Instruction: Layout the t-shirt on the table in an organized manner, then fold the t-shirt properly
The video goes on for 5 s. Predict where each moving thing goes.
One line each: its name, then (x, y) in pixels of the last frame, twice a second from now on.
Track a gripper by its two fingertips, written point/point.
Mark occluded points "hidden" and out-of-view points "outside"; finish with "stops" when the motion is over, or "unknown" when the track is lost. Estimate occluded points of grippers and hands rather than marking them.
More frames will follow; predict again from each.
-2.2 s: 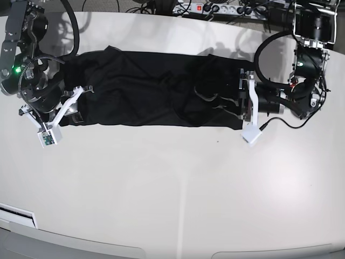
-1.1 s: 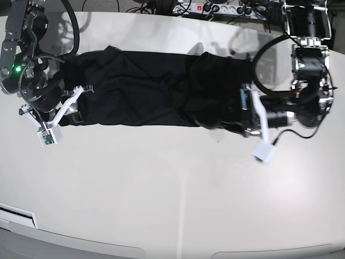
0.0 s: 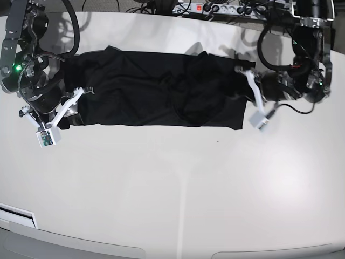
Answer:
black t-shirt: (155, 90) (155, 90) (155, 90) (155, 90) (156, 92) (157, 91) (157, 91) (157, 91) (157, 92) (140, 96) (120, 102)
robot's left gripper: (235, 95)/(235, 95) (191, 63)/(191, 63) (229, 98)/(229, 98) (227, 85)/(227, 85) (242, 92)/(242, 92) (241, 91)/(240, 91) (240, 92)/(240, 92) (239, 93)/(239, 93) (236, 108)/(236, 108) (254, 122)/(254, 122) (281, 118)/(281, 118)
robot's right gripper: (84, 125)/(70, 129) (83, 125)/(70, 129) (84, 128)/(71, 132) (68, 115)/(47, 118) (67, 88)/(52, 84) (91, 85)/(83, 81) (86, 87)/(81, 84) (88, 90)/(84, 86) (96, 83)/(90, 80) (93, 94)/(92, 94) (41, 117)/(39, 117)

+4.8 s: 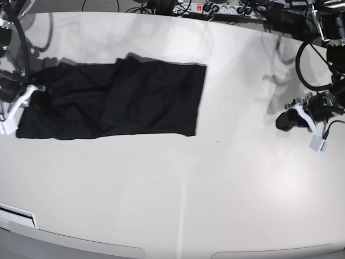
black t-shirt: (114, 100) (128, 105) (143, 110) (150, 106) (156, 102) (157, 100) (157, 112) (157, 124) (157, 124) (161, 124) (162, 123)
robot's left gripper: (282, 127)/(282, 127) (280, 113)/(280, 113) (280, 114)/(280, 114) (267, 109)/(267, 109) (206, 80)/(206, 80) (170, 58)/(170, 58) (191, 108)/(191, 107) (210, 149)/(210, 149) (188, 142)/(188, 142) (168, 122)/(168, 122) (185, 119)/(184, 119)
robot's right gripper: (55, 106)/(53, 106) (96, 106)/(94, 107) (170, 102)/(167, 105) (175, 116)/(159, 134) (153, 148)/(152, 149) (135, 133)/(135, 134) (121, 124)/(120, 124) (103, 128)/(102, 128) (125, 98)/(125, 98) (139, 97)/(139, 97) (129, 94)/(128, 94)

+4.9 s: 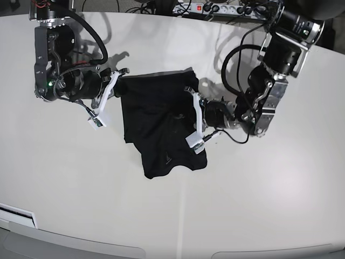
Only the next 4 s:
robot's left gripper: (184, 113)/(184, 113) (178, 147)/(178, 147) (198, 151)/(197, 150) (225, 130)/(225, 130) (226, 69)/(226, 69) (260, 26)/(259, 26) outside outside outside
robot's right gripper: (127, 92)/(127, 92) (117, 108)/(116, 108) (129, 90)/(128, 90) (138, 89)/(137, 89) (123, 79)/(123, 80) (96, 16)/(95, 16) outside outside outside

